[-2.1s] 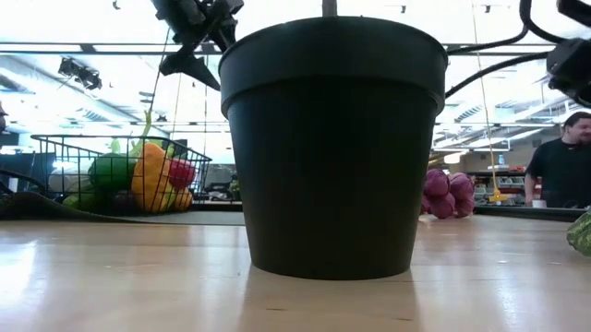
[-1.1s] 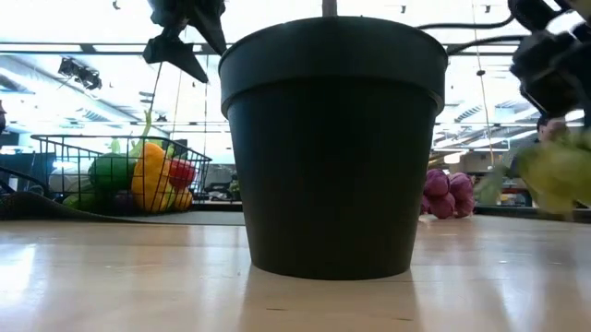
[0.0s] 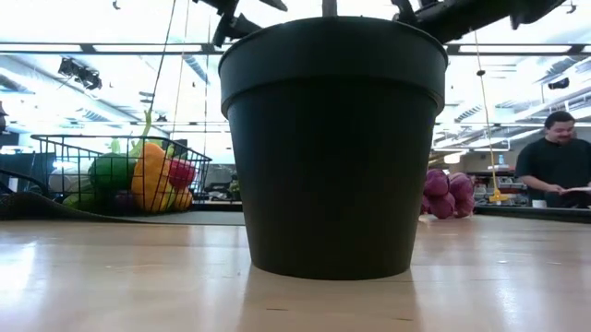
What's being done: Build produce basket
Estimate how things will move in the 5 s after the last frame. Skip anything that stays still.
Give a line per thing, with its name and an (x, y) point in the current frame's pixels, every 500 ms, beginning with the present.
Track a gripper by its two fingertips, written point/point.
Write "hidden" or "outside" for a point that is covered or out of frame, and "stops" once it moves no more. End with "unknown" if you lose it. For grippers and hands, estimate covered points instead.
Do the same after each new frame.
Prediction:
green grape bunch: hidden hidden hidden hidden hidden (319, 22) (301, 19) (242, 44) (178, 95) (147, 130) (135, 144)
robot's left gripper: (273, 38)/(287, 12) (294, 54)/(309, 27) (307, 58)/(322, 28) (305, 55)/(320, 32) (311, 43)/(321, 27) (314, 34)/(316, 30) (287, 15)/(289, 12) (231, 37)/(234, 35) (171, 81)/(174, 81) (150, 103)/(165, 103) (211, 82)/(230, 64)
robot's right gripper: (364, 53)/(368, 61) (334, 37)/(336, 46) (330, 39)/(331, 48) (330, 21)/(329, 30) (333, 15)/(332, 25) (332, 15)/(331, 27) (326, 14)/(325, 36) (324, 15)/(322, 38) (323, 21)/(322, 44) (323, 23)/(323, 46) (332, 87)/(337, 106)

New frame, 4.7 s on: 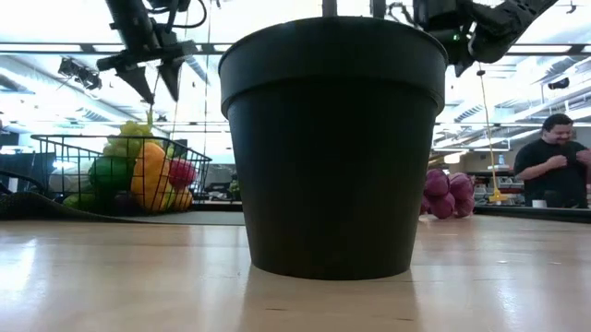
robot's left gripper: (153, 104)/(176, 101) (234, 82)/(253, 59) (287, 106)/(300, 86) (304, 151)/(320, 138) (298, 179)/(316, 171) (297, 177)/(315, 173) (297, 191)/(316, 191) (306, 201)/(324, 201) (304, 216)/(321, 218) (312, 183)/(326, 181) (285, 111)/(300, 108)
robot's right gripper: (325, 49)/(327, 69) (334, 90)/(339, 110) (353, 118)/(367, 150) (355, 98)/(371, 141) (351, 93)/(373, 141) (350, 88)/(375, 137) (350, 79)/(376, 131) (352, 72)/(379, 127) (358, 62)/(385, 122) (364, 56)/(390, 120) (368, 68)/(387, 125)

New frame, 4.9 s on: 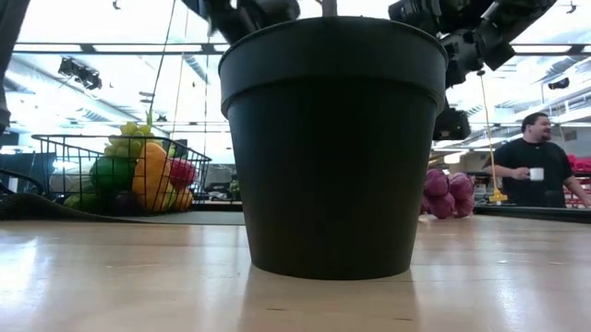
red apple: hidden (214, 78) (162, 88) (152, 125) (155, 148) stops
robot's left gripper: (292, 125)/(306, 122) (211, 93)/(228, 96) (147, 96)/(168, 106) (141, 96)/(165, 109) (141, 99)/(172, 111) (221, 98)/(254, 81) (222, 95)/(253, 76) (221, 97)/(252, 82) (216, 98)/(246, 83) stops
robot's right gripper: (370, 65)/(391, 125) (367, 75)/(378, 127) (372, 67)/(380, 122) (379, 57)/(385, 115) (371, 71)/(381, 124) (354, 97)/(369, 137) (357, 84)/(376, 97) (397, 129)/(415, 135) (407, 181)/(423, 189) (401, 175)/(416, 188) (387, 172)/(396, 182)

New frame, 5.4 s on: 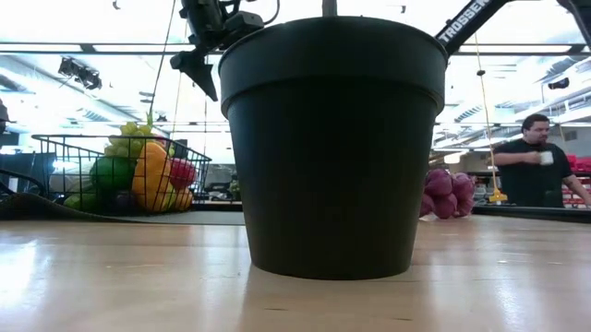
string of purple onions: (446, 195) hidden hidden hidden hidden hidden hidden hidden (253, 84) (215, 81) (178, 85)
robot's left gripper: (215, 101)/(246, 86) (215, 101)/(245, 86) (213, 102)/(249, 91) (272, 62)/(293, 33) (281, 76)/(305, 43) (285, 89)/(310, 60) (298, 74)/(300, 71) (289, 77)/(292, 75) (262, 68)/(265, 65) (224, 43)/(226, 40) (177, 39)/(180, 38)
robot's right gripper: (382, 179)/(393, 190) (385, 187)/(390, 192) (344, 126)/(346, 129) (311, 85)/(312, 89) (301, 74)/(302, 78) (296, 66)/(297, 71) (297, 70)/(299, 77) (300, 72)/(306, 90) (305, 73)/(314, 100) (307, 77)/(317, 103) (309, 79)/(319, 105)

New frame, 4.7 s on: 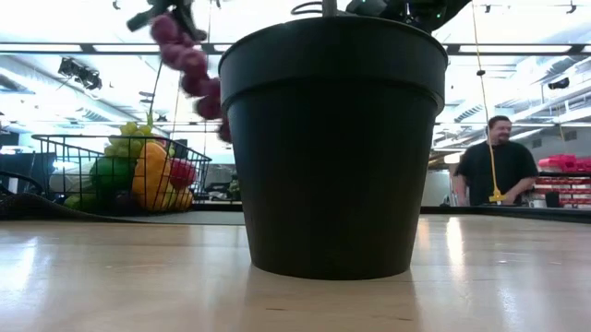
string of purple onions: (199, 79) (164, 89) (140, 97) (132, 102) (121, 107) (104, 120) (88, 133) (78, 141) stops
robot's left gripper: (198, 46)/(200, 44) (166, 38)/(169, 37) (128, 59)/(138, 59) (112, 58)/(137, 62) (109, 48)/(130, 57) (126, 45)/(144, 54) (156, 54)/(174, 52) (123, 51)/(141, 57) (96, 52)/(113, 61) (73, 85)/(93, 93) (76, 102)/(102, 109)

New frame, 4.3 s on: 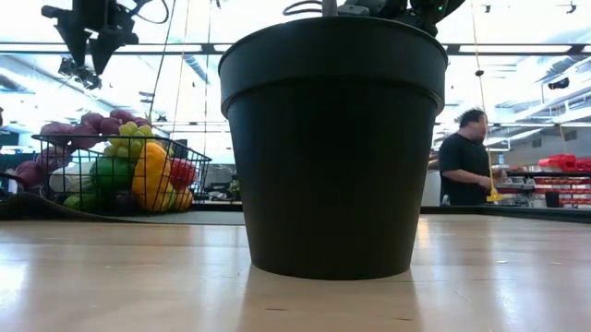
string of purple onions: (78, 141) (76, 143) (75, 144) (73, 147) (70, 147) (67, 146) (69, 144) (69, 146) (76, 130) (86, 110) (101, 88)
robot's left gripper: (83, 67)/(101, 74) (64, 98)/(89, 107) (81, 113)/(109, 120) (69, 143)/(102, 152) (73, 135)/(99, 142) (81, 133)/(92, 136) (74, 137)/(93, 142) (65, 147)/(85, 156) (74, 138)/(87, 143) (78, 105)/(91, 110) (89, 77)/(103, 82)
robot's right gripper: (315, 79)/(325, 107) (316, 77)/(325, 106) (318, 77)/(325, 105) (316, 78)/(325, 106) (316, 79)/(326, 107) (316, 83)/(326, 110) (322, 87)/(332, 114) stops

